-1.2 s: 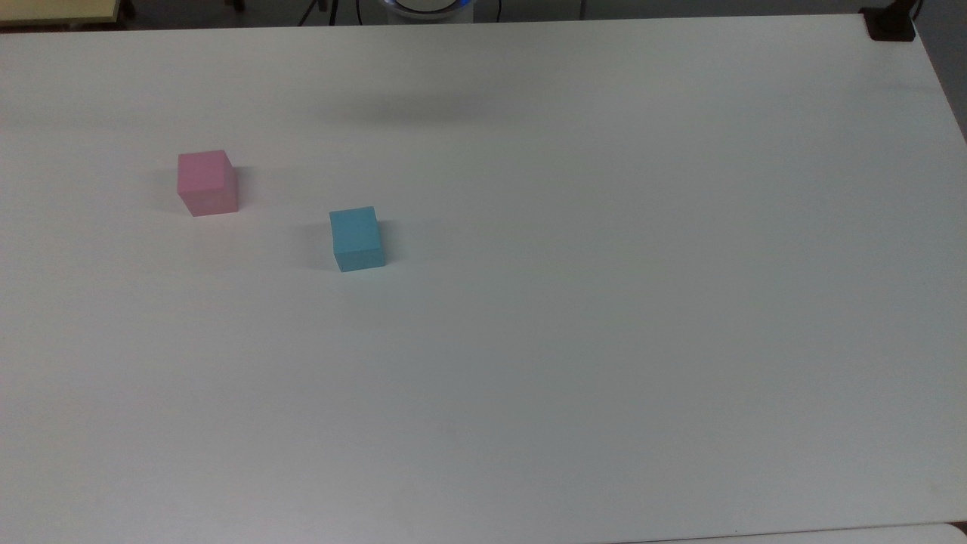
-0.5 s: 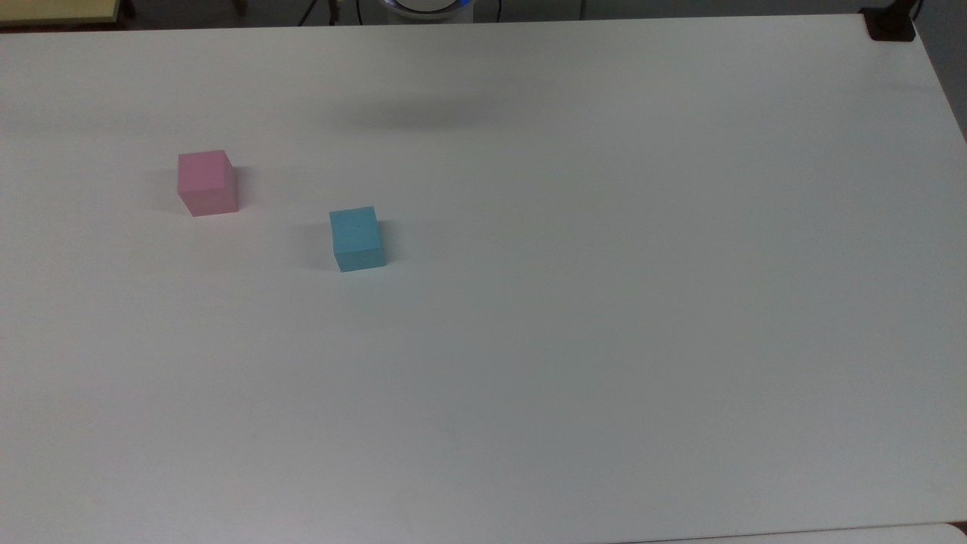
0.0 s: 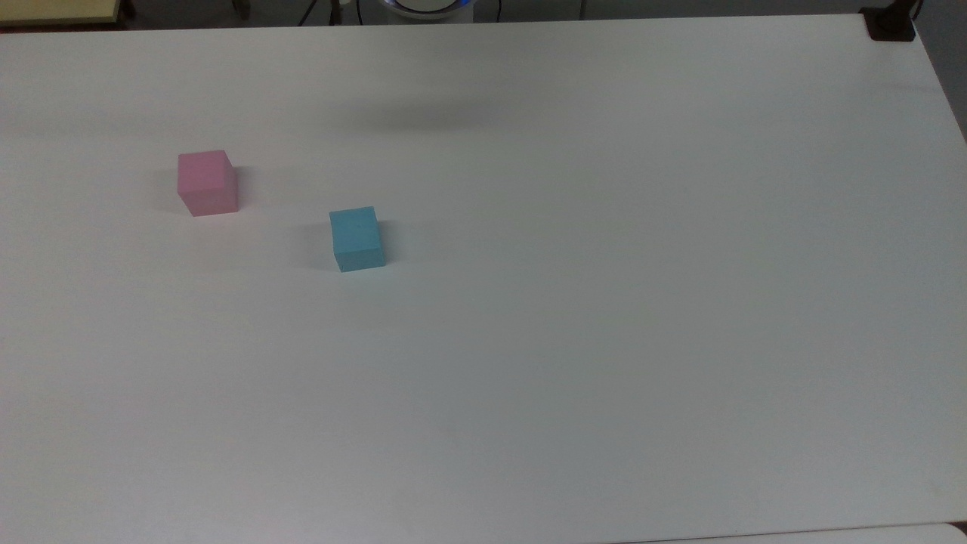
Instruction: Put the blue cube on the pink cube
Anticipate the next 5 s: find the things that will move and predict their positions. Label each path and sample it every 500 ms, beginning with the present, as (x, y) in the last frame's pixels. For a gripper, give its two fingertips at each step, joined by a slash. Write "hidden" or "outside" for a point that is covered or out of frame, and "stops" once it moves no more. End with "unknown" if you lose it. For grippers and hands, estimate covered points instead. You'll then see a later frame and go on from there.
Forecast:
blue cube: (357, 239) (357, 239) (357, 239) (357, 239) (357, 239) (357, 239) (357, 239) (357, 239) (358, 240) (313, 185) (257, 122)
gripper: (248, 15)/(335, 17) (264, 17)/(351, 18) (275, 26)/(361, 25) (282, 55)/(365, 54) (295, 123)/(371, 119) (316, 188)/(386, 187) (337, 219)/(404, 219) (329, 221)/(396, 222) (339, 234)/(388, 234) (316, 195)/(360, 199) (233, 118)/(281, 116)

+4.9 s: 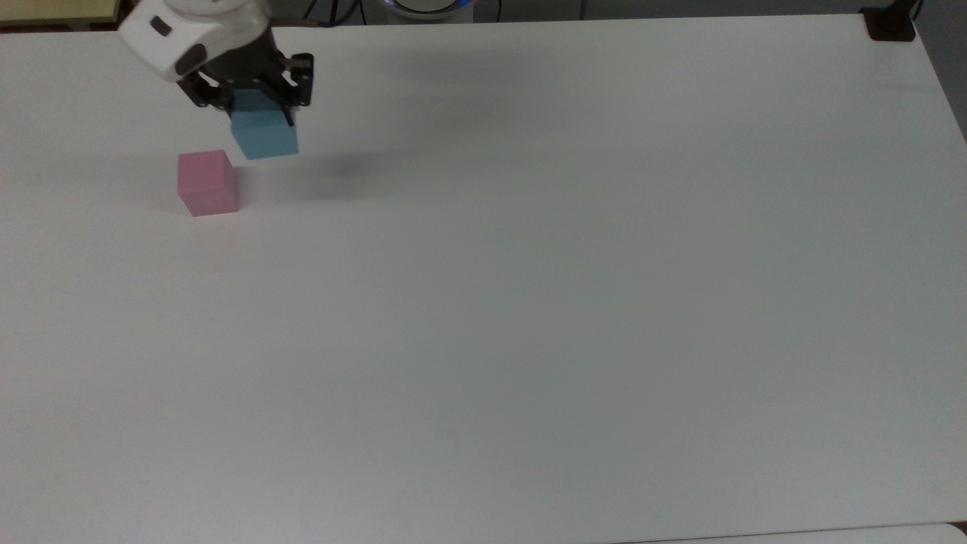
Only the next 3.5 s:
blue cube: (263, 124) (210, 118) (182, 137) (188, 153) (196, 154) stops
gripper: (241, 120)/(289, 119) (179, 107)/(226, 104) (156, 139)/(202, 138) (170, 151)/(214, 149) (167, 149)/(225, 147) (153, 134)/(224, 132) (149, 50)/(225, 64) outside

